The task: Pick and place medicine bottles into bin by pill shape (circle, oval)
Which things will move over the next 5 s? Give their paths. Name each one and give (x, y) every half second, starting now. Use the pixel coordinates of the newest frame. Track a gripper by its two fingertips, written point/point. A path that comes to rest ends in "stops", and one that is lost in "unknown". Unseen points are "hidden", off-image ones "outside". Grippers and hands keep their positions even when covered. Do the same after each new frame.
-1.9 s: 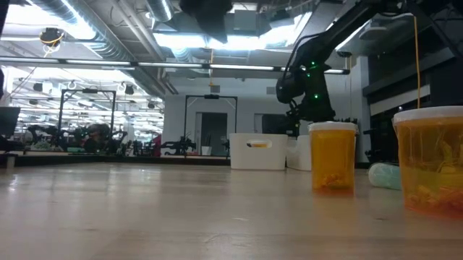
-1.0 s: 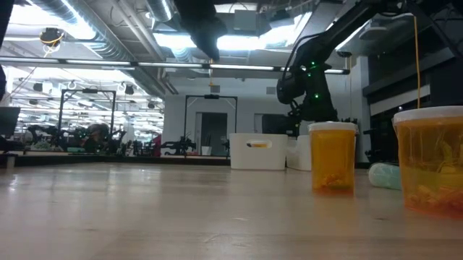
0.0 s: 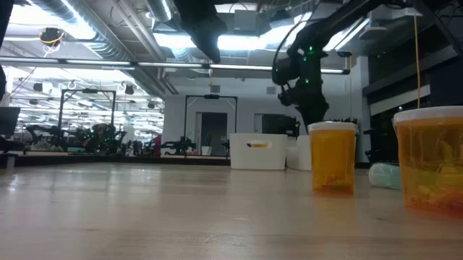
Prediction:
clear green pill bottle: hidden hidden hidden hidden hidden hidden hidden hidden hidden (342, 48) (356, 78)
robot's left gripper: (214, 56)/(219, 62) (216, 61)/(220, 67) (217, 64)/(222, 68) (218, 64)/(223, 67) (221, 63)/(226, 66) (221, 63)/(226, 66) (222, 62)/(228, 65) (222, 62)/(228, 65) (222, 62)/(228, 65) (215, 65)/(220, 69) (214, 66)/(219, 69)
robot's right gripper: (311, 135)/(315, 136) (305, 63)/(308, 69) (374, 31)/(373, 38) outside/(451, 97) outside outside/(458, 201) outside/(450, 203) (449, 196)/(437, 196) (366, 114)/(361, 111) (334, 38)/(338, 35) (352, 93)/(358, 95)

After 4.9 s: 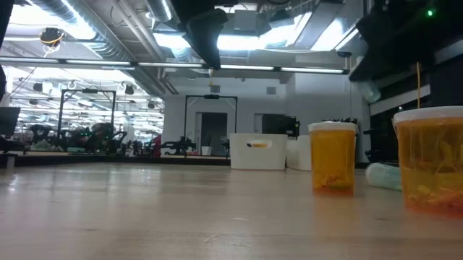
clear green pill bottle: (365, 86) (316, 45) (315, 56) (316, 31) (318, 13) (320, 5) (320, 3) (320, 3) (319, 3) (317, 3) (315, 2)
robot's left gripper: (214, 66)/(219, 69) (214, 66)/(218, 69) (215, 65)/(219, 67) (264, 20)/(269, 12) (303, 24)/(314, 11) (315, 8)/outside (322, 16)/(336, 1) (324, 16)/(338, 2) (326, 16)/(331, 11) (318, 24)/(323, 19) (310, 28)/(315, 22)
robot's right gripper: (353, 81)/(359, 82) (305, 34)/(303, 43) (307, 43)/(303, 52) (309, 20)/(304, 30) outside/(308, 4) outside outside outside outside outside/(307, 15) (319, 10)/(304, 30)

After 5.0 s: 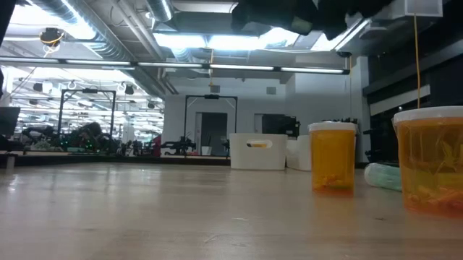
clear green pill bottle: (315, 2) (313, 3) (312, 3) (311, 9) (309, 31) (312, 67) (311, 96) (300, 120) (292, 143) hidden hidden
robot's left gripper: (310, 28)/(315, 22) (308, 32)/(313, 27) (307, 33)/(313, 28) (307, 34)/(312, 29) (303, 37)/(312, 28) (277, 26)/(291, 10) (246, 37)/(250, 33) (226, 27)/(235, 21) (209, 53)/(218, 48) (201, 57)/(210, 51) (201, 57)/(210, 51)
robot's right gripper: (319, 10)/(304, 30) outside/(317, 12) outside/(298, 7) outside/(296, 12) outside/(299, 10) (319, 64)/(315, 67) (303, 87)/(306, 87) (300, 117)/(305, 117) (297, 145)/(302, 145) (295, 148)/(301, 149) (295, 148)/(302, 149)

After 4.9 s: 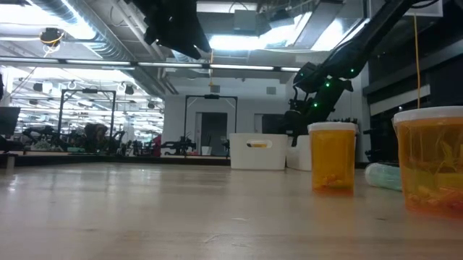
green pill bottle with white cap: (389, 177) (389, 177) (389, 177) (389, 177) (389, 177) (388, 177) (386, 177) (385, 177) (363, 132) (341, 87) (323, 101)
robot's right gripper: (295, 148)/(302, 149) (291, 148)/(298, 148) (293, 148)/(299, 149) (294, 133)/(301, 135) (325, 89)/(325, 100) (409, 104)/(402, 117) (409, 165)/(409, 173) (385, 189)/(391, 195) (391, 199)/(390, 198) (353, 106)/(353, 105) (311, 115)/(315, 114)

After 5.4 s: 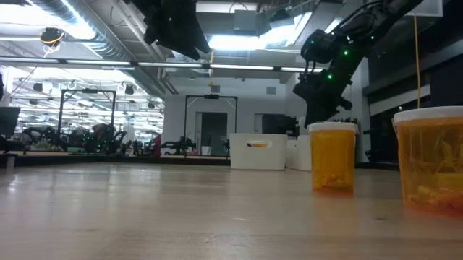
robot's right gripper: (307, 129)/(312, 130) (303, 123)/(313, 127) (360, 74)/(362, 87) outside outside outside outside outside (363, 93)/(369, 92) (316, 110)/(320, 110) (314, 143)/(319, 143)

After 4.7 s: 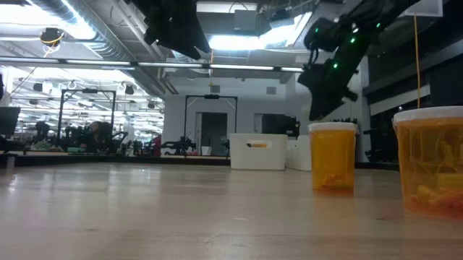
small yellow pill container: (449, 181) (449, 181) (449, 181) (449, 181) (449, 181) (449, 181) (444, 173) (363, 109) (328, 103) (307, 113) hidden
robot's right gripper: (313, 121)/(318, 122) (311, 146)/(318, 146) (311, 123)/(320, 128) (361, 73)/(359, 88) outside outside outside (374, 125)/(371, 120) (338, 118)/(341, 115) (313, 121)/(318, 121) (312, 122)/(322, 122)

